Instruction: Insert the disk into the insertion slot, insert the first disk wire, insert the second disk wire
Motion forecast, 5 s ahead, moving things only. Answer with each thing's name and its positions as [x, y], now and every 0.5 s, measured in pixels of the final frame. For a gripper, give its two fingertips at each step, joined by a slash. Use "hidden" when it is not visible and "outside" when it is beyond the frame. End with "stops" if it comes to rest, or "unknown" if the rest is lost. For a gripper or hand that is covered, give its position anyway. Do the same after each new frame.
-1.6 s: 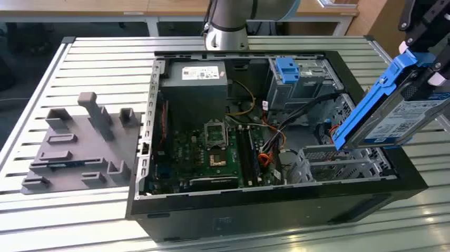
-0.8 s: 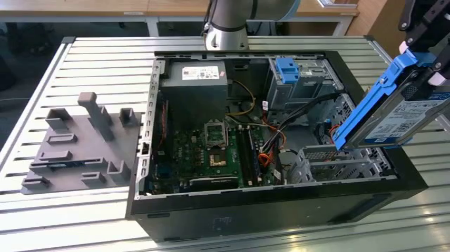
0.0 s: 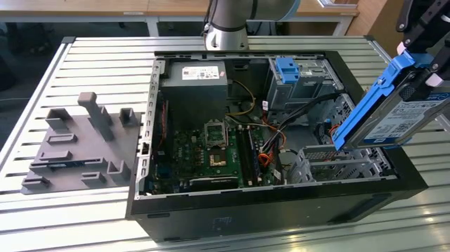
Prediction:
hard disk in blue caddy: [398, 105] [394, 106] [391, 108] [388, 109] [385, 110] [382, 111] [379, 112] [375, 113] [373, 114] [371, 115] [369, 117]
gripper: [394, 79]/[408, 96] [391, 82]/[405, 98] [384, 83]/[397, 100] [377, 85]/[390, 101] [376, 87]/[388, 104] [374, 89]/[386, 105] [367, 90]/[379, 106] [363, 91]/[374, 107] [361, 92]/[372, 108] [359, 95]/[369, 111] [356, 97]/[366, 113]

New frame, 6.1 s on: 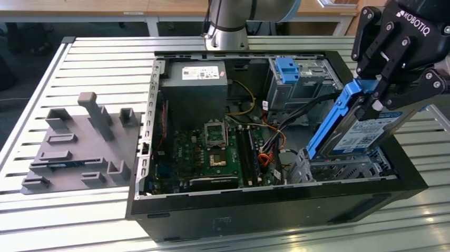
hard disk in blue caddy: [365, 120] [365, 120] [364, 120] [363, 121] [362, 121] [361, 122] [360, 123] [359, 124] [358, 125] [357, 127] [356, 128]
gripper: [353, 100]/[363, 116] [353, 100]/[362, 116] [352, 101]/[361, 116] [351, 101]/[360, 117] [350, 102]/[359, 117] [349, 103]/[358, 118] [348, 104]/[357, 120] [347, 105]/[356, 121] [346, 106]/[354, 121] [344, 108]/[353, 123] [343, 109]/[352, 124]

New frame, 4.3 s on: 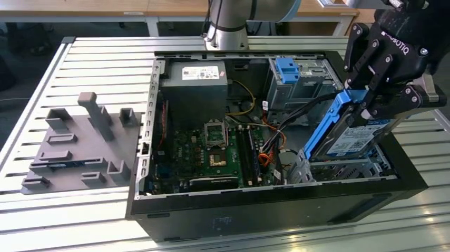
hard disk in blue caddy: [357, 126] [356, 127] [355, 129] [354, 131] [353, 132] [351, 134] [350, 135] [350, 136] [349, 137] stops
gripper: [345, 107]/[353, 122] [344, 109]/[352, 124] [343, 110]/[351, 126] [341, 113]/[349, 128] [340, 114]/[348, 129] [339, 115]/[347, 130] [339, 117]/[346, 131] [338, 118]/[345, 133] [337, 119]/[345, 134] stops

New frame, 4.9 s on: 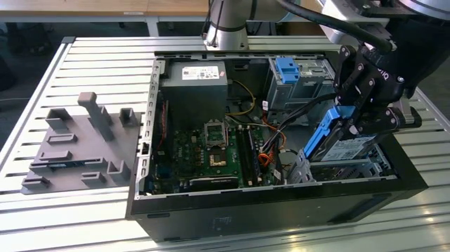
hard disk in blue caddy: [347, 139] [347, 140] [346, 141] [345, 142] [345, 143] [344, 144] [343, 145] [342, 147] [341, 149] [340, 151] [338, 153]
gripper: [336, 121]/[343, 136] [335, 122]/[342, 137] [335, 123]/[342, 137] [334, 124]/[341, 138] [333, 125]/[341, 139] [333, 126]/[340, 140] [332, 127]/[339, 141] [331, 128]/[338, 143] [330, 130]/[336, 145] [328, 132]/[335, 147] [327, 134]/[334, 148]

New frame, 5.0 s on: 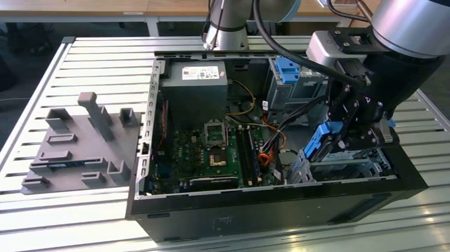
hard disk in blue caddy: [338, 153] [335, 157] [332, 162] [328, 166] [325, 171] stops
gripper: [327, 134]/[334, 148] [326, 136]/[332, 150] [325, 135]/[333, 153] [324, 136]/[331, 154] [325, 143]/[328, 149] [326, 147]/[326, 147] [326, 147]/[326, 148] [327, 147]/[327, 148] [328, 147]/[328, 148] [332, 147]/[332, 147] [337, 146]/[337, 147]

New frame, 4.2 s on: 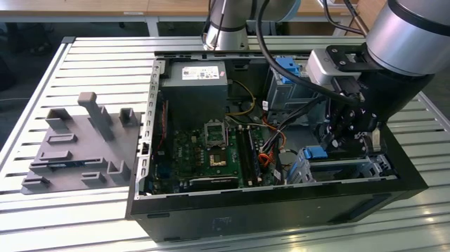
gripper: [329, 147]/[329, 147] [334, 147]/[334, 147] [339, 146]/[339, 147] [340, 146]/[340, 146] [342, 143]/[342, 143] [344, 141]/[344, 142] [347, 140]/[347, 140] [349, 136]/[349, 137] [348, 134]/[348, 135] stops

